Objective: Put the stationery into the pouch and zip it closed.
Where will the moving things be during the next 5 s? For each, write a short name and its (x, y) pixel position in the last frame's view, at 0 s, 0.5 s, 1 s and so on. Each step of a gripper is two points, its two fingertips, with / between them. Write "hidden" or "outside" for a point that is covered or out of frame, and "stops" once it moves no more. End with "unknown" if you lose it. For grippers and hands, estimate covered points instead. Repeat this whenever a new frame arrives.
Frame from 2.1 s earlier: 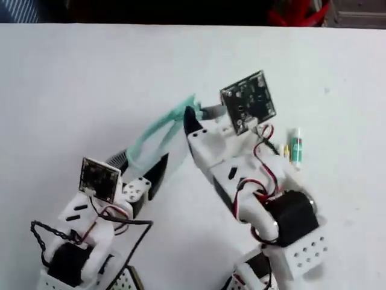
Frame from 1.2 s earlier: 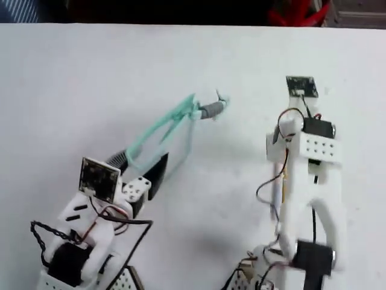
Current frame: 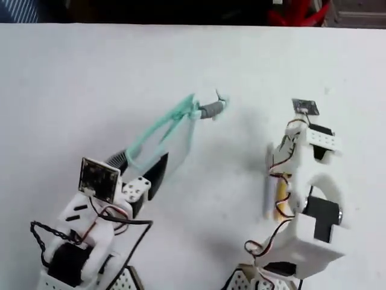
yellow pen: (283, 184) (268, 158) (257, 128) (239, 102) (196, 86) (154, 70) (141, 86) (153, 141) hidden hidden hidden
right gripper: (283, 163)/(289, 164) (264, 142)/(271, 142) (247, 120)/(261, 119) (230, 95)/(246, 94) (186, 83)/(203, 79) (142, 71)/(159, 65) (130, 91)/(145, 84) (139, 134)/(162, 111) (239, 93)/(270, 91) (311, 122)/(333, 125) (298, 142)/(317, 145)

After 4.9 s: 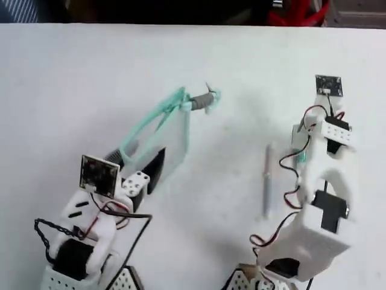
clear zip pouch with teal trim: (157, 138) (157, 138) (157, 138) (157, 138) (158, 138) (159, 138) (160, 139) (161, 140) (160, 140) (167, 144) (165, 137)
green and white glue stick: (303, 150) (300, 151) (305, 144) (299, 135) (242, 117) (185, 99) (155, 95) (144, 94) (141, 99) (150, 117) (149, 98)
left gripper: (138, 141)/(166, 147) (138, 141)/(165, 148) (138, 142)/(165, 149) (139, 143)/(166, 150) (139, 143)/(167, 152) (139, 143)/(168, 154) (139, 143)/(169, 156) (139, 143)/(169, 157) (139, 143)/(169, 157) (141, 143)/(170, 157) (138, 142)/(167, 154)
right gripper: (299, 141)/(319, 144) (294, 148)/(308, 150) (301, 136)/(314, 138) (294, 122)/(308, 123) (231, 104)/(250, 100) (169, 86)/(193, 77) (136, 84)/(159, 72) (125, 85)/(146, 74) (121, 90)/(142, 79) (132, 109)/(152, 98) (131, 88)/(150, 77)

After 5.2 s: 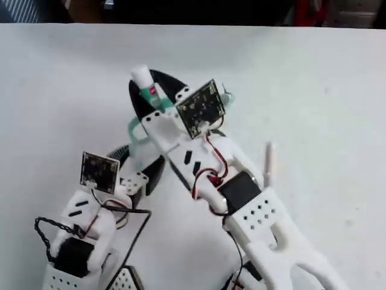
clear zip pouch with teal trim: (165, 134) (160, 139) (155, 135) (150, 132) stops
green and white glue stick: (149, 91) (148, 105) hidden hidden hidden hidden hidden hidden hidden hidden hidden
pink and lavender pen: (269, 181) (269, 181) (269, 181) (269, 181) (269, 181) (269, 181) (269, 181) (269, 181) (269, 181) (268, 171) (267, 142)
left gripper: (136, 142)/(166, 153) (135, 142)/(156, 150) (135, 142)/(155, 149) (134, 142)/(153, 147) (134, 142)/(155, 147) stops
right gripper: (130, 79)/(150, 69) (131, 98)/(154, 86) (128, 105)/(156, 85) (125, 111)/(159, 83) (176, 129)/(204, 111) (227, 147)/(250, 139) (266, 162)/(285, 161) (261, 165)/(278, 164) (263, 164)/(274, 163) (264, 156)/(273, 155) (259, 130)/(271, 127)

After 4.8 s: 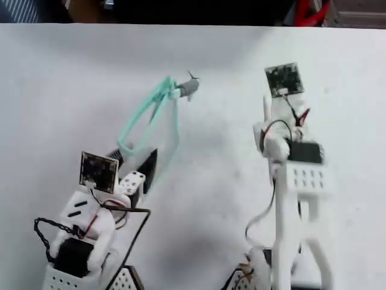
clear zip pouch with teal trim: (150, 132) (150, 132) (150, 132) (150, 132) (150, 132) (150, 132) (150, 132) (149, 132) (145, 133) stops
pink and lavender pen: (270, 144) (263, 140) (233, 103) (204, 110) (176, 117) (153, 123) hidden hidden hidden hidden hidden
left gripper: (134, 142)/(157, 147) (134, 142)/(157, 147) (134, 142)/(157, 147) (134, 142)/(157, 148) (134, 142)/(157, 148) (134, 142)/(158, 148) (134, 142)/(158, 148) (134, 142)/(156, 147) (133, 141)/(148, 145) (133, 141)/(143, 144) (134, 141)/(142, 144)
right gripper: (264, 130)/(273, 129) (253, 130)/(268, 124) (224, 100)/(238, 94) (193, 101)/(212, 89) (162, 101)/(186, 84) (145, 95)/(173, 76) (174, 78)/(201, 63) (169, 105)/(185, 73) (162, 111)/(170, 95) (151, 146)/(156, 136) (153, 140)/(162, 122)

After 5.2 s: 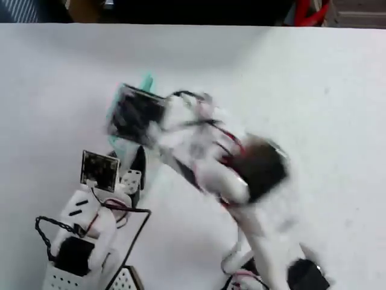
clear zip pouch with teal trim: (142, 133) (142, 133) (143, 132) (147, 129) (148, 130) (147, 129) (147, 130) (153, 133) (166, 138) (178, 143) (180, 155)
left gripper: (134, 141)/(142, 144) (133, 140)/(141, 143) (134, 141)/(140, 143) (136, 141)/(142, 144) (139, 143)/(144, 146) (138, 142)/(144, 145) (142, 145)/(148, 148) (146, 149)/(154, 153) (133, 148)/(158, 159) (122, 148)/(159, 161) (135, 141)/(152, 145)
right gripper: (158, 122)/(170, 98) (153, 119)/(163, 103) (149, 127)/(156, 117) (146, 152)/(151, 143) (138, 177)/(142, 168) (150, 170)/(159, 152) (164, 143)/(180, 88) (156, 126)/(157, 87) (165, 134)/(169, 122) (172, 127)/(177, 120) (168, 136)/(173, 129)

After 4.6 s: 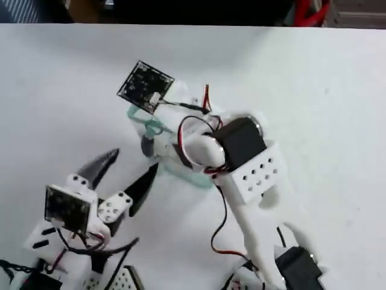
clear zip pouch with teal trim: (181, 144) (179, 158) (185, 166) (190, 164) (187, 133) (176, 103) (183, 111) (208, 135) (213, 157) stops
yellow pen: hidden hidden hidden hidden hidden hidden (172, 114) (195, 129) (198, 147) (197, 143) (197, 143)
green and white glue stick: hidden hidden hidden hidden hidden hidden (169, 135) (181, 145) (182, 165) stops
pink and lavender pen: hidden hidden hidden hidden hidden hidden hidden (213, 137) (218, 163) stops
dark grey pen: hidden hidden hidden hidden hidden hidden (168, 102) (194, 117) (198, 134) stops
left gripper: (119, 148)/(159, 162) (139, 140)/(150, 141) (113, 128)/(122, 131) (92, 125)/(113, 126) (79, 132)/(117, 123) (78, 131)/(107, 120) (83, 131)/(112, 120) (86, 131)/(115, 121) (90, 130)/(117, 123) (88, 126)/(106, 123) (68, 131)/(72, 131)
right gripper: (174, 126)/(179, 119) (166, 138)/(171, 132) (176, 152)/(181, 145) (185, 151)/(190, 144) (187, 109)/(193, 104) (183, 67)/(191, 64) (209, 82)/(217, 79) (254, 116)/(263, 113) (259, 140)/(271, 134) (268, 139)/(281, 132) (286, 138)/(293, 138)

